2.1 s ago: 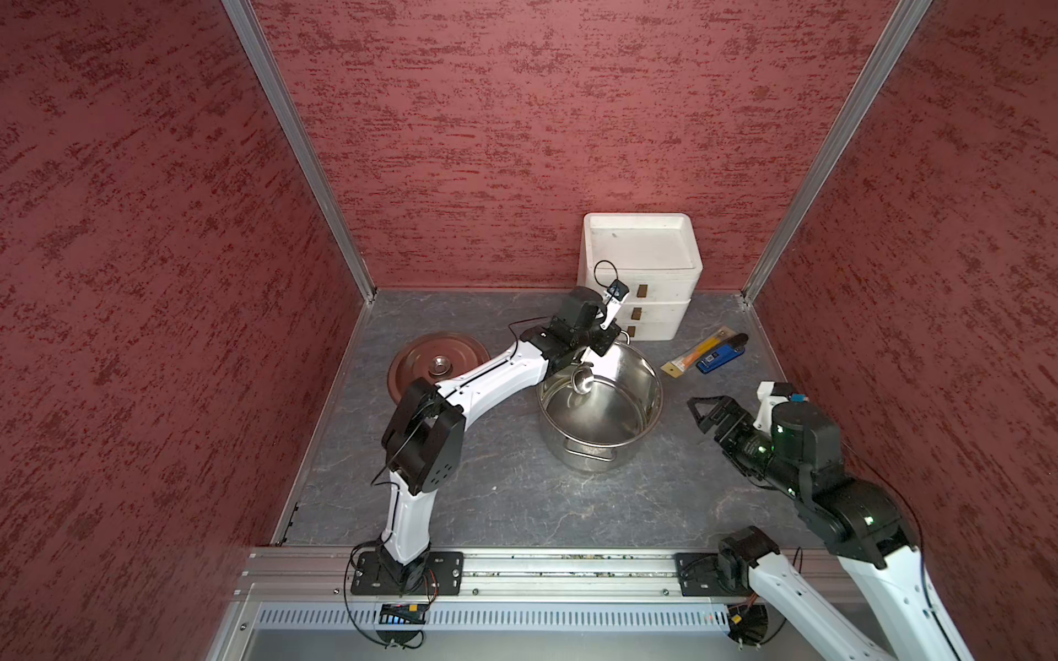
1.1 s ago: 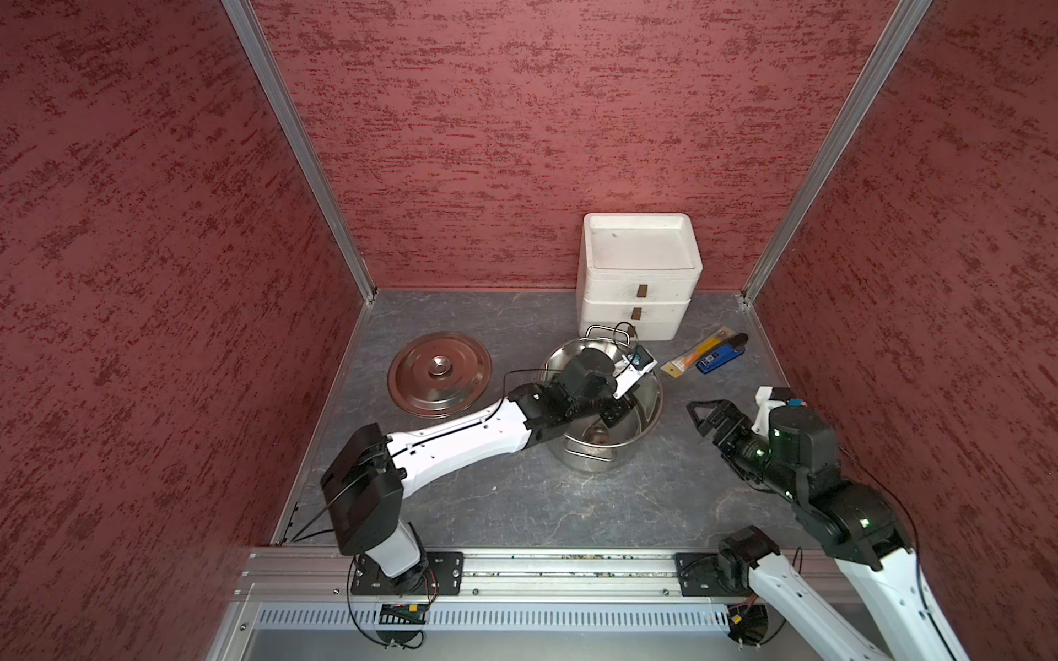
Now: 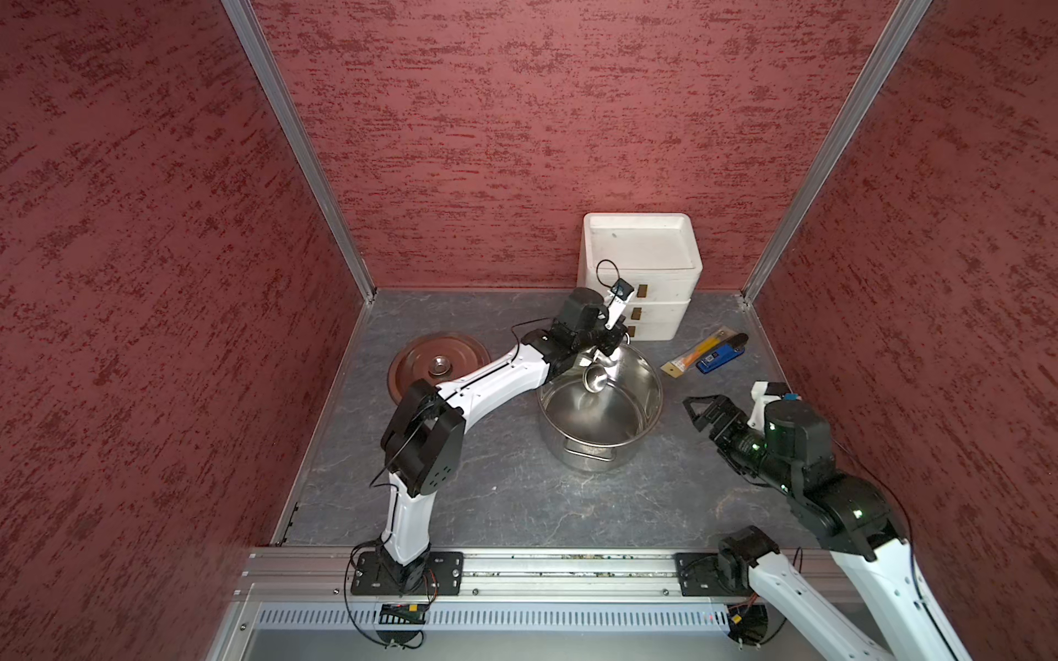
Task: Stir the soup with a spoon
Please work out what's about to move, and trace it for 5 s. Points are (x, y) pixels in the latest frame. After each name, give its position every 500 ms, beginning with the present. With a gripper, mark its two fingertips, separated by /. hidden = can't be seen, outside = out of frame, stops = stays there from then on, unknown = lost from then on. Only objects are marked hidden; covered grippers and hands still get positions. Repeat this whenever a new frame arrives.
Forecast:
steel ladle: (597, 360) (624, 406) (589, 414) (564, 385) (597, 368) (628, 398) (602, 401) (563, 393) (581, 370) (624, 385) (621, 419)
robot's left gripper: (623, 317)/(624, 319) (663, 374)/(665, 376) (619, 391)/(620, 392) (576, 345)/(577, 346) (618, 321)/(620, 323) (666, 362)/(668, 363) (627, 392)/(628, 394) (572, 359)/(574, 361) (595, 324)/(597, 325) (652, 341)/(653, 342) (663, 397)/(665, 398)

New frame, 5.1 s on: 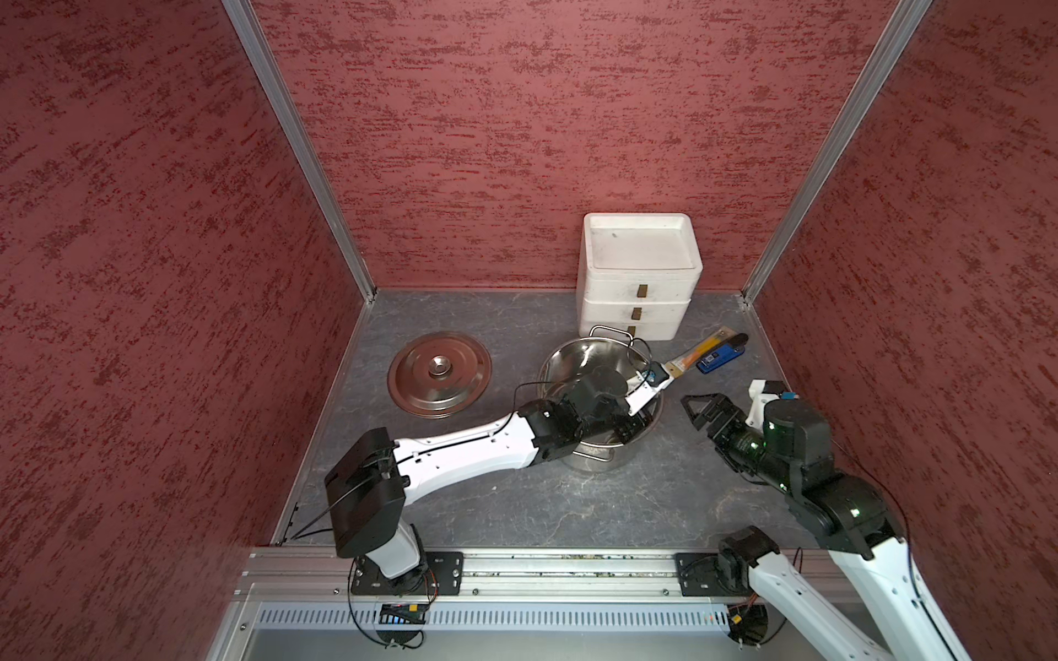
steel ladle: (618, 426) (575, 401) (580, 373) (619, 372) (628, 413) (597, 423) (563, 393) (585, 373) (625, 384) (616, 419) (594, 414)
robot's left gripper: (653, 398)/(654, 400) (589, 366)/(591, 367) (601, 324)/(602, 326) (650, 327)/(652, 329) (666, 386)/(667, 388) (626, 395)/(628, 397) (575, 355)/(576, 356) (605, 329)/(606, 330) (659, 344)/(660, 346) (654, 402)/(655, 404) (590, 376)/(592, 378)

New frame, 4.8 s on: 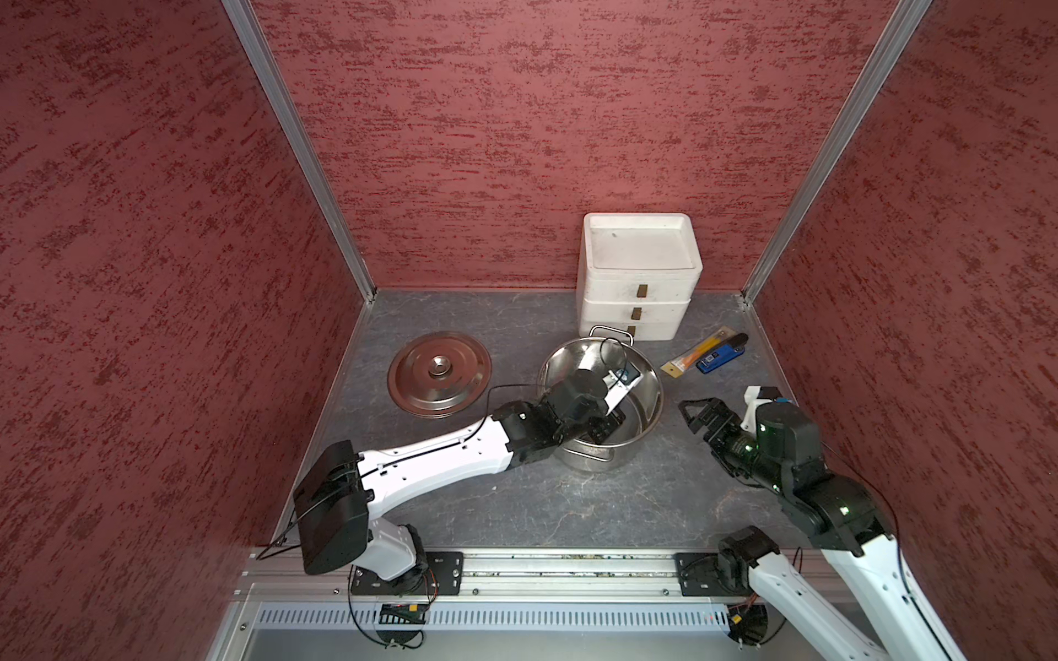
steel ladle: (595, 426) (593, 396) (591, 366) (600, 383) (613, 411) (576, 401) (570, 372) (609, 375) (628, 407) (593, 409) (576, 379)
robot's left gripper: (619, 397)/(620, 398) (575, 353)/(576, 354) (602, 321)/(604, 322) (658, 344)/(660, 345) (652, 396)/(653, 397) (586, 374)/(587, 375) (580, 333)/(581, 334) (640, 326)/(641, 327) (668, 389)/(670, 390) (612, 394)/(613, 396) (596, 355)/(597, 356)

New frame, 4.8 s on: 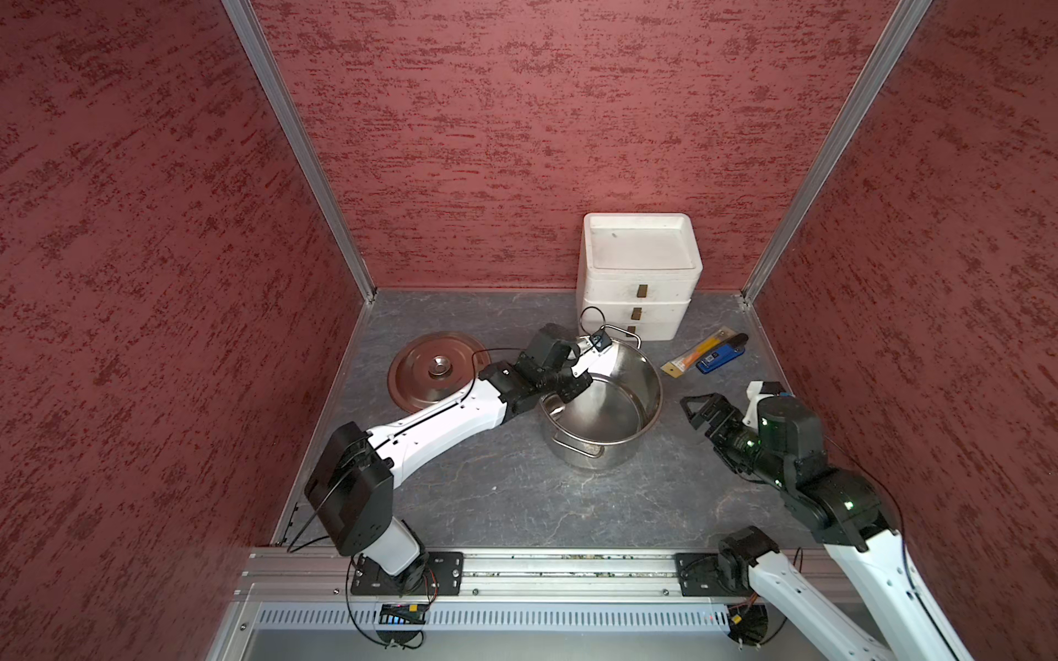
steel ladle: (564, 393) (593, 357) (606, 342) (607, 343) (608, 344) (661, 339) (708, 371) (692, 434) (677, 448) stops
robot's left gripper: (586, 364)/(587, 366) (622, 344)/(623, 346) (638, 383)/(637, 385) (634, 394)/(633, 395) (635, 395)/(634, 396) (597, 355)/(611, 393) (450, 303)/(503, 318) (415, 326)/(468, 326) (412, 329)/(464, 327) (406, 343)/(458, 340) (384, 352)/(434, 343)
robot's right gripper: (682, 400)/(708, 431) (669, 373)/(694, 403) (619, 321)/(631, 347) (609, 323)/(611, 341) (601, 342)/(601, 343) (636, 311)/(636, 312) (714, 368)/(715, 369) (686, 437)/(687, 438) (668, 442)/(669, 443) (669, 438)/(673, 444) (683, 431)/(698, 447)

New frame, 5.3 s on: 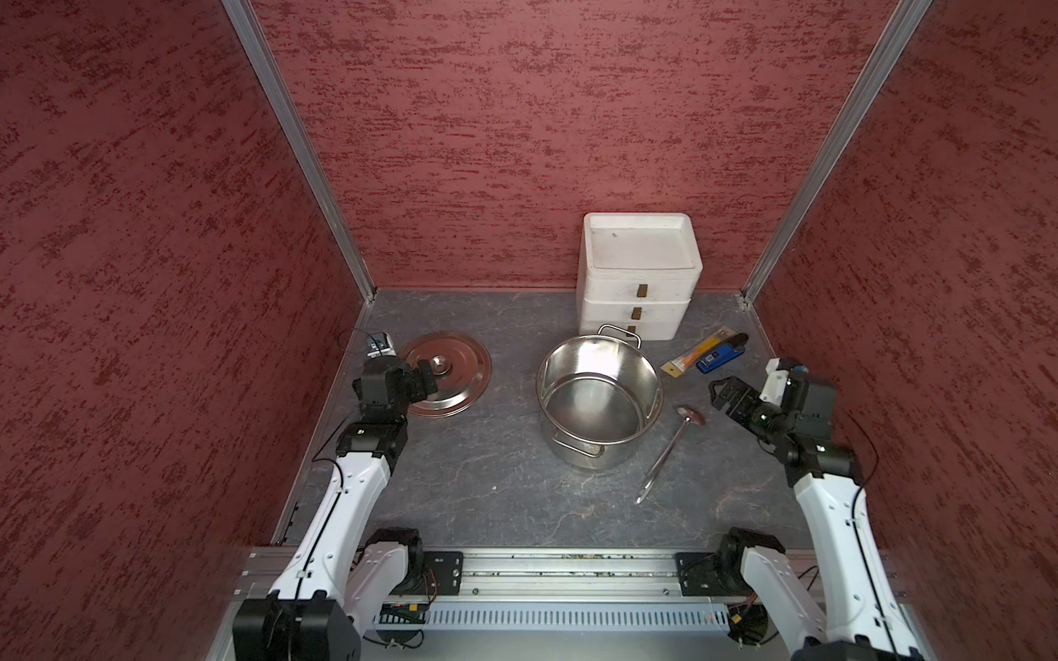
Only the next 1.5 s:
robot's left gripper: (377, 376)/(423, 364) (391, 378)/(432, 368) (402, 374)/(441, 367) (415, 373)/(453, 371)
robot's right gripper: (711, 384)/(745, 407) (687, 378)/(724, 381) (670, 376)/(706, 376) (673, 370)/(710, 371)

